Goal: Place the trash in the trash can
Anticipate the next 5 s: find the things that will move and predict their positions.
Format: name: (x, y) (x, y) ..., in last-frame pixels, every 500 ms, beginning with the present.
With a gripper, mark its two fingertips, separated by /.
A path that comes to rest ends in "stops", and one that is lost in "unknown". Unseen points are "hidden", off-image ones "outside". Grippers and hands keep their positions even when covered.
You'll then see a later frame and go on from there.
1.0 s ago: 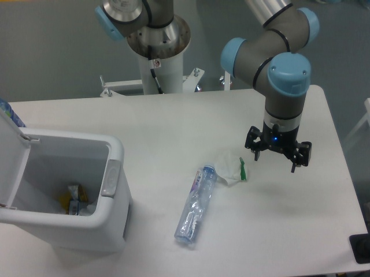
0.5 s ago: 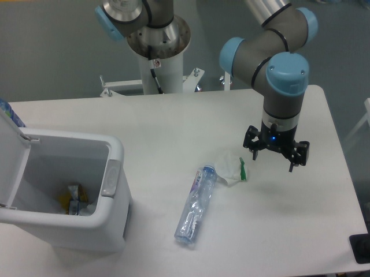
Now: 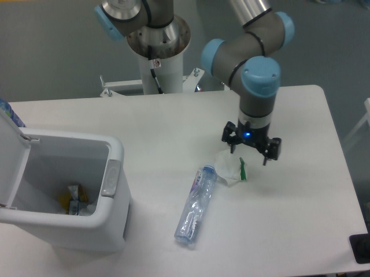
crumpled white and green wrapper: (231, 168) (231, 168) (235, 172) (239, 175) (243, 179) (176, 163) (102, 154) (76, 177) (82, 198) stops
black two-finger gripper: (232, 153)/(265, 165) (206, 148)/(235, 163) (215, 154)/(235, 164) (224, 160)/(235, 165) (232, 166)/(236, 167) (165, 141)/(169, 142) (90, 127)/(96, 130) (63, 128)/(93, 140) (137, 163)/(185, 176) (197, 200)/(241, 208) (186, 215)/(224, 224)

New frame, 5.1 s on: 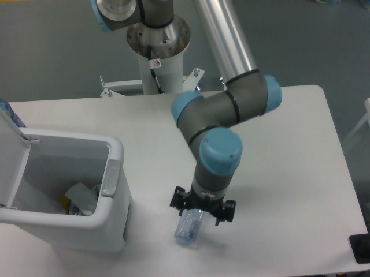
clear plastic bottle: (196, 205) (196, 205) (196, 205) (196, 205) (197, 205) (213, 201) (211, 192) (166, 176) (53, 167) (53, 187) (52, 203)
black two-finger gripper: (180, 216)/(217, 226) (173, 224)/(208, 234) (177, 229)/(212, 238) (173, 230)/(207, 240) (177, 234)/(200, 240) (196, 231)/(218, 236) (193, 214)/(221, 223) (148, 180)/(184, 198) (26, 166)/(62, 193) (35, 171)/(82, 204) (43, 175)/(97, 212)

